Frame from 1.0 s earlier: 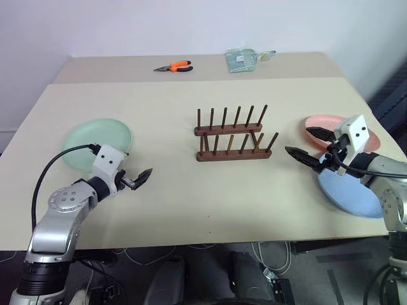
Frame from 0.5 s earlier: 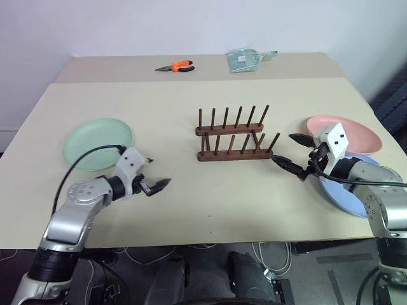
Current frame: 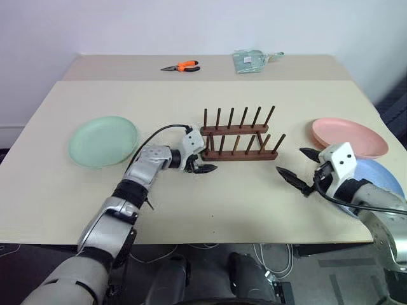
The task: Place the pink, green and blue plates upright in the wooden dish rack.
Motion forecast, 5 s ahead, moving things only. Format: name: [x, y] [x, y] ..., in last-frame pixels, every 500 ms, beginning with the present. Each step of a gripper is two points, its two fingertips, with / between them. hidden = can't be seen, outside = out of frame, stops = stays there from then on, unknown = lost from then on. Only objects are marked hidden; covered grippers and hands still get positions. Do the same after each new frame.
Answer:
wooden dish rack: [237, 137] [243, 147] [245, 160] [246, 157] [243, 147] [241, 137] stops
pink plate: [346, 135] [346, 135] [346, 135] [346, 135] [346, 135] [346, 135] [328, 115] [299, 80] [287, 86] [282, 111] [280, 112]
green plate: [102, 144] [102, 144] [102, 144] [102, 144] [102, 144] [102, 144] [102, 144] [102, 144] [102, 144] [102, 144] [115, 133]
left gripper: [218, 167]/[206, 147] [210, 179]/[203, 164] [199, 198]/[196, 181] [204, 197]/[202, 189] [213, 187]/[210, 180] [221, 177]/[218, 170] [223, 178]/[219, 171] [222, 181]/[218, 173] [222, 184]/[219, 176] [171, 161]/[161, 155] [103, 118]/[86, 117]
right gripper: [276, 166]/[299, 149] [285, 181]/[300, 168] [293, 197]/[299, 192] [301, 192]/[303, 187] [321, 173]/[324, 166] [341, 154]/[346, 145] [326, 133]/[332, 126] [294, 101]/[304, 99] [282, 96]/[296, 93] [270, 101]/[290, 82] [244, 106]/[267, 68]

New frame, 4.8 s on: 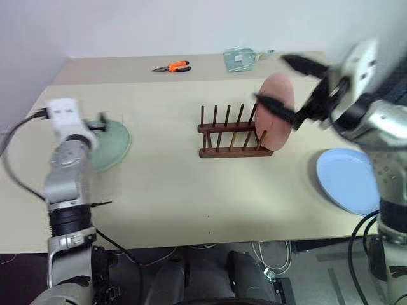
green plate: [102, 144] [134, 116] [167, 89] [208, 68] [239, 54] [249, 83] [250, 105] [249, 112] stops
blue plate: [361, 186] [361, 186] [361, 186] [361, 186] [361, 186] [361, 186] [361, 186] [361, 186] [368, 156] [363, 47] [240, 80]
left gripper: [95, 126]/[75, 125] [115, 106]/[103, 105] [134, 87]/[130, 85] [155, 91]/[146, 88] [158, 123]/[139, 116] [193, 170]/[178, 156] [206, 177]/[192, 160] [217, 181]/[204, 163] [223, 183]/[211, 164] [214, 177]/[202, 159] [184, 157]/[169, 144]
right gripper: [254, 94]/[280, 57] [229, 123]/[247, 85] [205, 152]/[215, 113] [214, 126]/[222, 98] [235, 86]/[248, 77] [245, 93]/[258, 90] [293, 66]/[314, 63] [314, 112]/[337, 107] [321, 152]/[337, 145] [336, 54]/[346, 51] [229, 58]/[239, 57]

